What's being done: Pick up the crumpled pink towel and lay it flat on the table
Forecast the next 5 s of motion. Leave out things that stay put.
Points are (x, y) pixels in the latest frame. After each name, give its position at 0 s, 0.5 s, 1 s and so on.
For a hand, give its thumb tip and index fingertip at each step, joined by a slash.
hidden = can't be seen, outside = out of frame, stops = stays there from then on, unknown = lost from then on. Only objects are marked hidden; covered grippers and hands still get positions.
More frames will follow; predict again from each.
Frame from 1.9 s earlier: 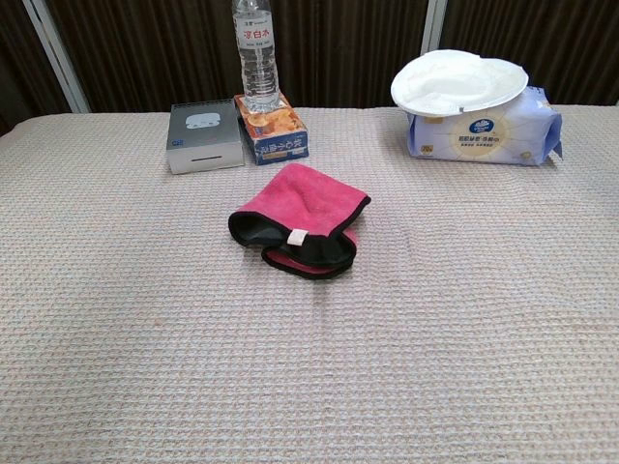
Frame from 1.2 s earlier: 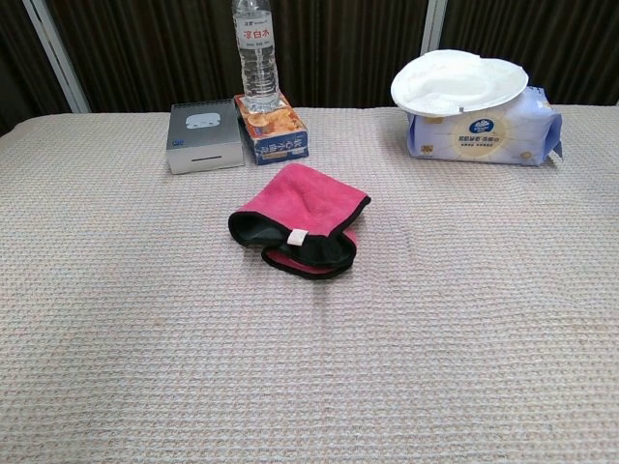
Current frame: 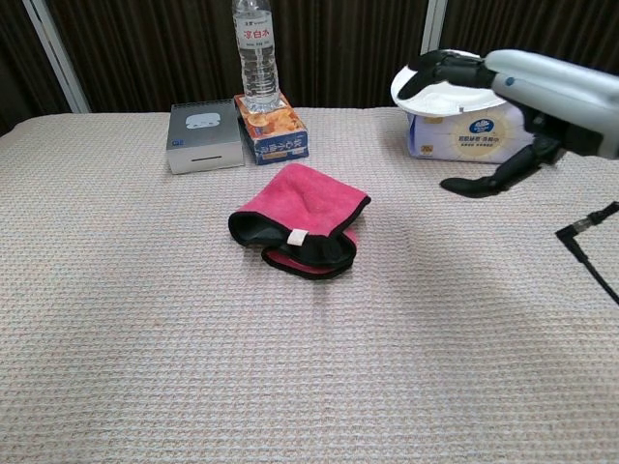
pink towel: (301, 219) (301, 219) (301, 219) (301, 219) (301, 219) (301, 219) (301, 219) (301, 219) (304, 215) (323, 193) (363, 165)
right robot hand: (440, 184)/(399, 97) (344, 244)/(329, 202) (331, 260)/(323, 225) (331, 270)/(328, 245) (326, 266)/(322, 234) (328, 262)/(327, 242) (332, 253)/(332, 243) (330, 240)/(331, 233) (341, 195)/(342, 188) (376, 103)/(375, 96) outside

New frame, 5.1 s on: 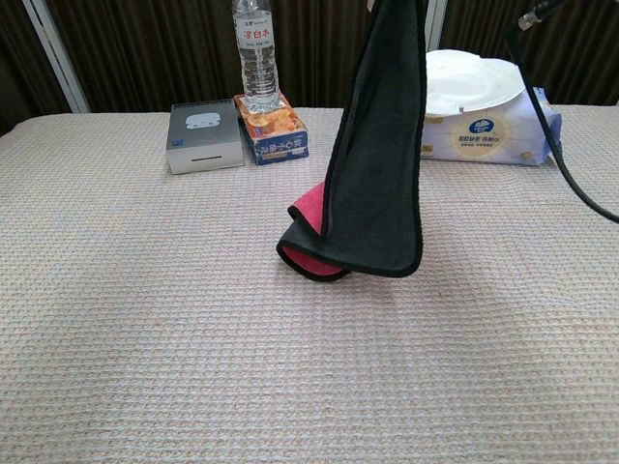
pink towel: (370, 160) (372, 104) (380, 82) (390, 82) (381, 83) (375, 83) (371, 84) (372, 84) (362, 83) (350, 83) (342, 83)
left robot hand: outside outside (13, 159)/(17, 33) (159, 121)/(150, 10) (251, 132)/(230, 26) (309, 130)/(285, 23) (330, 146)/(301, 43) (365, 142)/(331, 40) (344, 136)/(308, 35) (313, 139)/(286, 58) (292, 141)/(274, 98)

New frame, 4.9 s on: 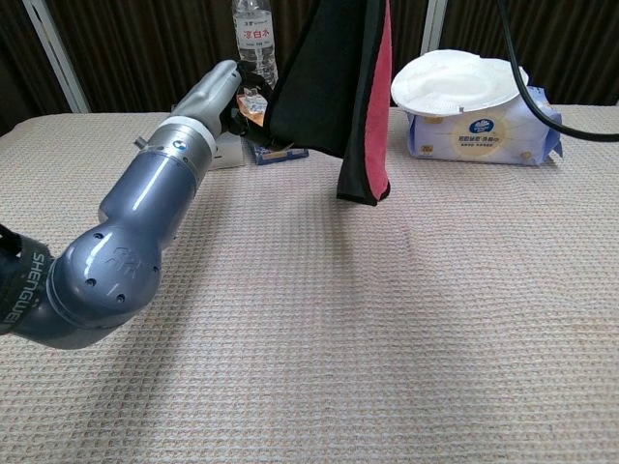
pink towel: (341, 83) (345, 84) (358, 90) (359, 92) (339, 86) (353, 90) (362, 103) (353, 155) (343, 203) (344, 224) (337, 234)
left robot hand: (292, 143)/(273, 99) (290, 135)/(277, 94) (284, 108)/(276, 73) (279, 75)/(270, 45) outside outside outside (245, 119)/(241, 93) (211, 198)/(203, 168) (209, 223)/(202, 195) (207, 247)/(201, 222)
right robot hand: outside outside outside outside outside outside outside (506, 67)/(506, 59) (503, 157)/(502, 149) (502, 198)/(501, 191) (487, 220)/(487, 212)

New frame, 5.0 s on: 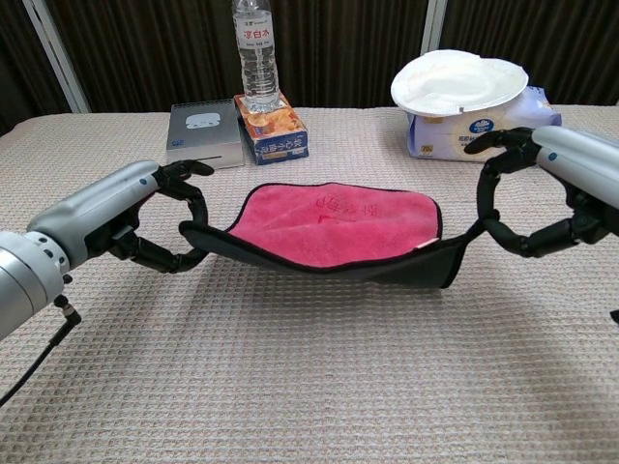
pink towel: (337, 235) (331, 251) (326, 261) (319, 270) (316, 279) stops
left robot hand: (206, 249)/(201, 225) (207, 273)/(204, 251) (202, 287)/(200, 267) (188, 310)/(184, 290) (165, 361)/(202, 273) (136, 314)/(189, 200) (101, 219)/(151, 133) (90, 231)/(144, 149) (155, 183)/(207, 164) (218, 213)/(259, 197) (222, 222)/(261, 205)
right robot hand: (486, 221)/(486, 214) (464, 265)/(462, 257) (453, 291)/(451, 283) (449, 312)/(445, 304) (451, 343)/(416, 253) (476, 294)/(446, 180) (541, 266)/(514, 148) (575, 251)/(549, 129) (578, 249)/(554, 128) (586, 243)/(564, 124) (585, 239)/(564, 121)

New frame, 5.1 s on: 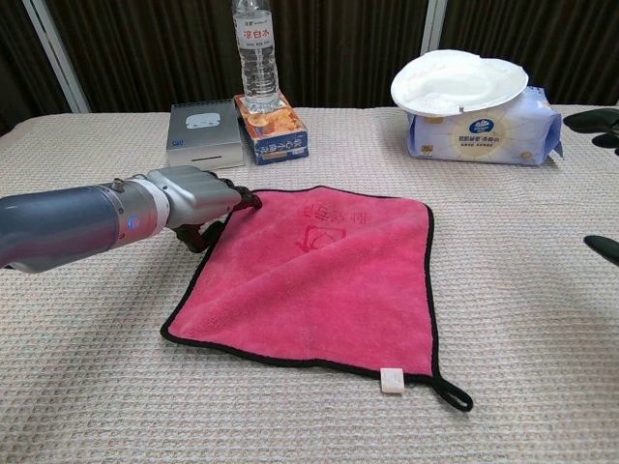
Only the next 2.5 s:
left robot hand: (221, 223)/(260, 206) (211, 218)/(250, 202) (203, 216)/(242, 200) (197, 214)/(237, 197) (175, 209)/(209, 181) (76, 206)/(96, 111)
right robot hand: (584, 239)/(564, 121) (577, 246)/(555, 129) (576, 247)/(554, 129) (576, 247)/(554, 128) (578, 232)/(561, 115) (591, 158)/(602, 54)

